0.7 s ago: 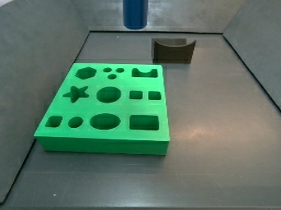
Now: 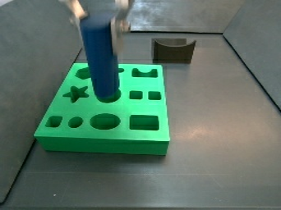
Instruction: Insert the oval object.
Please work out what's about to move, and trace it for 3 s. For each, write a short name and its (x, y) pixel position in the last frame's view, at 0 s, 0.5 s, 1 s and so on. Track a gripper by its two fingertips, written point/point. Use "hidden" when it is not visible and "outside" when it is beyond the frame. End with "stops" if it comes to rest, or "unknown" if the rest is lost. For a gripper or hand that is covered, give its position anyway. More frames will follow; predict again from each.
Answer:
blue oval peg: (101, 56) (99, 72) (96, 88) (94, 92) (96, 98) (100, 99) (103, 98)
robot gripper: (84, 48)/(116, 53) (86, 62)/(111, 73) (87, 76)/(106, 92) (92, 78)/(97, 99) (100, 86)/(93, 108) (105, 87)/(96, 110) (109, 85)/(99, 108)

